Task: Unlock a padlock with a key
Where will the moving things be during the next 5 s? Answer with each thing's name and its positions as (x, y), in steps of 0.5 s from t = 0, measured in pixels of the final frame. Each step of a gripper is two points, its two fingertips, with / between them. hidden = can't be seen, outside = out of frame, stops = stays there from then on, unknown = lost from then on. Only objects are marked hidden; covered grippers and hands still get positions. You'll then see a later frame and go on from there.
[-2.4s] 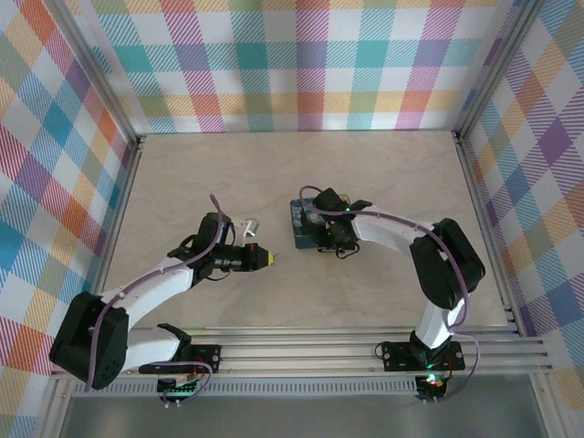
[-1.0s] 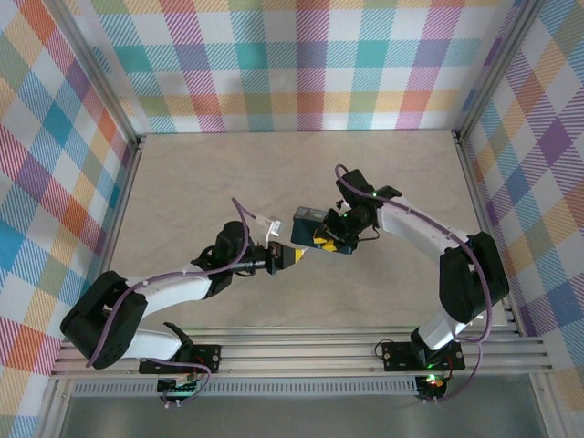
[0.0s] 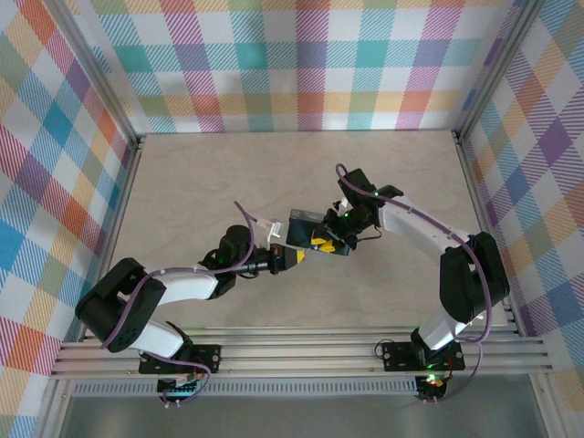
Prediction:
small blue padlock: (318, 236) (318, 237) (319, 237) (319, 237) (320, 236) (321, 237) (321, 237) (322, 237) (324, 244) (326, 245) (330, 236)
small silver key: (306, 251) (307, 250) (308, 250) (309, 250) (310, 250) (312, 251) (314, 251) (317, 252) (317, 251) stops
robot's left gripper: (304, 254)/(304, 254) (304, 254)/(304, 254) (306, 253)/(306, 253) (307, 252)/(307, 252) (308, 253)/(308, 253) (309, 253)/(310, 253) (313, 253)/(313, 253) (315, 256)/(315, 256) (315, 255)/(315, 255) stops
robot's right gripper: (316, 239)/(320, 242) (315, 238)/(320, 242) (316, 240)/(321, 243) (317, 240)/(322, 243) (318, 239)/(322, 243) (317, 239)/(321, 243) (318, 238)/(322, 241) (319, 241)/(323, 244) (320, 249)/(320, 249) (322, 251)/(323, 251) (326, 232)/(333, 236)

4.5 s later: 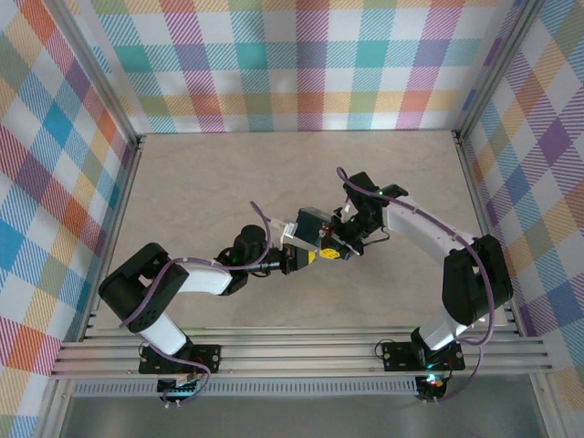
blue Starry Night tin box: (325, 234) (328, 232) (328, 230) (332, 225) (336, 216) stops
small blue padlock: (326, 245) (330, 236) (330, 236) hidden hidden hidden (336, 210) (336, 212) (337, 213) hidden hidden
robot's right gripper: (322, 251)/(322, 251) (326, 232)/(332, 235) (321, 225)/(336, 230) (318, 217)/(335, 218) (332, 232)/(344, 231) (324, 191)/(342, 191) (326, 200)/(341, 200) (333, 208)/(347, 208) (335, 210)/(340, 210) (335, 237)/(336, 237) (329, 205)/(340, 206)

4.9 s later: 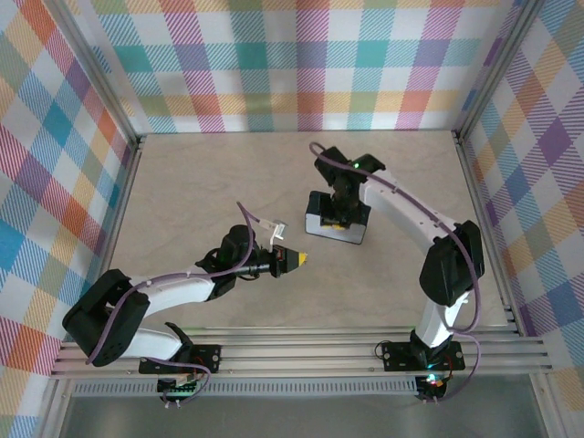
blue Starry Night tin box: (338, 217) (338, 218) (338, 218) (339, 218) (339, 219) (339, 220) (339, 220) (339, 220) (338, 222) (334, 227) (332, 228)
small blue padlock: hidden hidden hidden (345, 214) (346, 215) (346, 216) (346, 216) (346, 218) (345, 224) (341, 246) hidden
robot's left gripper: (304, 255)/(304, 256) (307, 251)/(308, 251) (310, 249)/(310, 249) (310, 248)/(310, 248) (308, 249)/(308, 249) (308, 249)/(308, 249) (308, 249)/(308, 249) (306, 251)/(306, 251) (305, 255)/(305, 255) (304, 263)/(304, 263) (301, 268)/(301, 268)
robot's right gripper: (330, 219)/(337, 220) (331, 197)/(347, 194) (329, 204)/(344, 199) (329, 207)/(345, 203) (335, 203)/(352, 200) (340, 212)/(355, 209) (340, 216)/(354, 213) (343, 215)/(352, 213) (343, 224)/(347, 223) (338, 253)/(339, 253) (323, 255)/(341, 256)

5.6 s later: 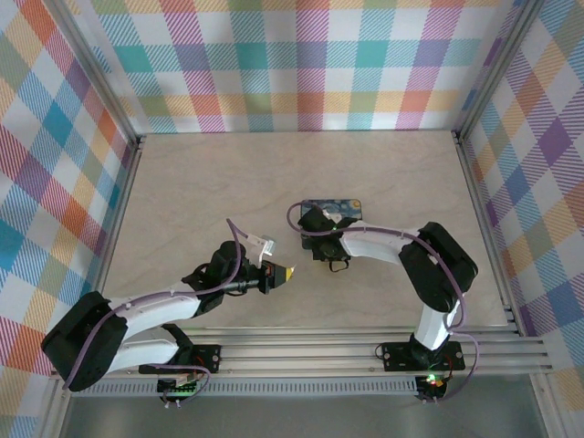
blue Starry Night tin box: (331, 224) (328, 217) (328, 212) (328, 222) (331, 224) (332, 225) (333, 226) (333, 227) (333, 227) (334, 230) (335, 233)
small silver key: (294, 266) (292, 265) (291, 266) (296, 268) (308, 261) (314, 255) (318, 252) (321, 249) (324, 247) (326, 247) (327, 255)
robot's left gripper: (291, 271)/(291, 271) (290, 270)/(290, 270) (288, 271)/(288, 271) (291, 272)/(291, 273) (307, 263)/(307, 263) (317, 257)/(318, 257) (319, 255)/(319, 255) (320, 253)/(320, 253) (322, 251)/(322, 251) (323, 251)/(323, 251) (326, 256)/(326, 256)
robot's right gripper: (323, 245)/(337, 245) (324, 237)/(333, 237) (323, 231)/(329, 231) (325, 239)/(331, 240) (327, 238)/(333, 239) (326, 236)/(331, 238) (326, 237)/(331, 239) (325, 237)/(331, 239) (325, 236)/(330, 238) (325, 239)/(331, 242) (327, 244)/(332, 247)

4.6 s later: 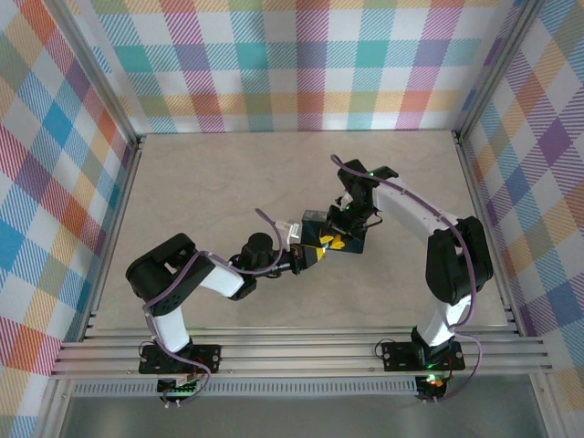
small blue padlock: (330, 243) (331, 252) (332, 256) (332, 261) (334, 264) (338, 267) stops
small silver key: (326, 247) (328, 257) (328, 261) (329, 264) (331, 267) stops
robot's left gripper: (323, 250)/(323, 250) (327, 260)/(327, 260) (325, 264)/(325, 264) (326, 271)/(326, 271) (327, 274)/(327, 274) (330, 275)/(330, 275) (330, 275)/(330, 276) (333, 275)/(333, 275) (334, 276)/(334, 276) (332, 273)/(338, 279) (309, 269)/(322, 280)
robot's right gripper: (325, 240)/(330, 242) (327, 248)/(333, 250) (324, 251)/(331, 255) (314, 258)/(328, 265) (327, 251)/(342, 259) (332, 260)/(344, 271) (335, 258)/(344, 266) (339, 257)/(350, 267) (341, 259)/(343, 261) (343, 260)/(343, 261) (346, 256)/(346, 257)

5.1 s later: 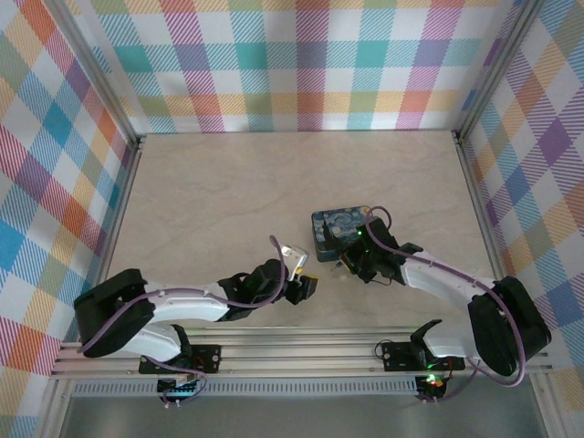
blue Starry Night tin box: (343, 234) (333, 222) (327, 211) (327, 207) (328, 208) stops
small blue padlock: (339, 264) (330, 251) (326, 240) (328, 235) (333, 234) (341, 245) (337, 262) (328, 293) (332, 305) stops
small silver key: (334, 268) (326, 256) (320, 245) (322, 240) (327, 237) (333, 251) (331, 268) (324, 300) (328, 306) stops
robot's left gripper: (303, 268)/(316, 278) (285, 267)/(300, 276) (273, 265)/(290, 273) (270, 265)/(286, 272) (267, 266)/(284, 274) (260, 265)/(279, 273) (227, 255)/(260, 262) (220, 268)/(253, 273) (221, 279)/(254, 284) (208, 242)/(243, 248) (200, 224)/(231, 224)
robot's right gripper: (346, 255)/(346, 255) (333, 240)/(333, 240) (332, 230)/(332, 230) (334, 232)/(334, 233) (341, 226)/(341, 227) (348, 237)/(348, 237) (343, 251)/(344, 251) (325, 291)/(326, 291) (326, 290)/(341, 292) (339, 242)/(372, 241) (383, 227)/(416, 228)

